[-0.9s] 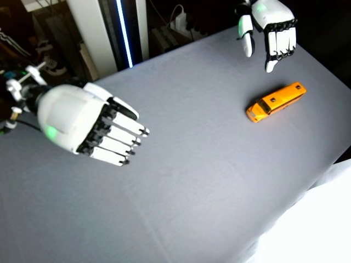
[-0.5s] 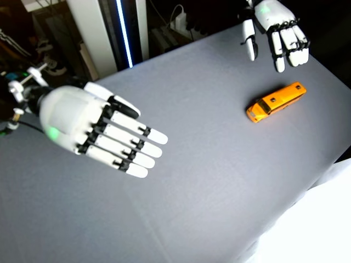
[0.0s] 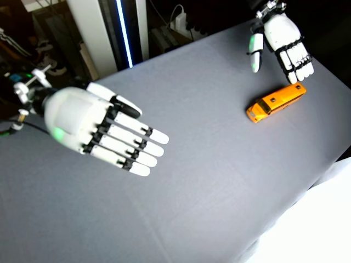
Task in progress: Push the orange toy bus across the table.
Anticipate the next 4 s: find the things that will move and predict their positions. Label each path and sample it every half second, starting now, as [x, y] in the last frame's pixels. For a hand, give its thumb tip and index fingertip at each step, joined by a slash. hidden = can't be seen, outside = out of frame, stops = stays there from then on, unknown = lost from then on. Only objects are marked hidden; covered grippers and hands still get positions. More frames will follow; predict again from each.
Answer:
orange toy bus: [276, 102] [276, 102] [274, 103] [273, 104] [271, 105] [250, 116] [226, 128] [206, 139] [190, 147]
left robot hand: [140, 114]/[167, 140] [139, 117]/[166, 141] [140, 116]/[166, 141] [140, 115]/[166, 140] [141, 115]/[167, 140] [140, 115]/[166, 140] [140, 115]/[166, 140] [131, 102]/[156, 122] [121, 89]/[145, 104]
right robot hand: [256, 71]/[293, 82] [268, 70]/[305, 79] [269, 72]/[303, 82] [269, 73]/[302, 84] [270, 75]/[300, 86] [255, 79]/[281, 94] [252, 72]/[284, 85] [251, 53]/[295, 59] [251, 35]/[304, 35]

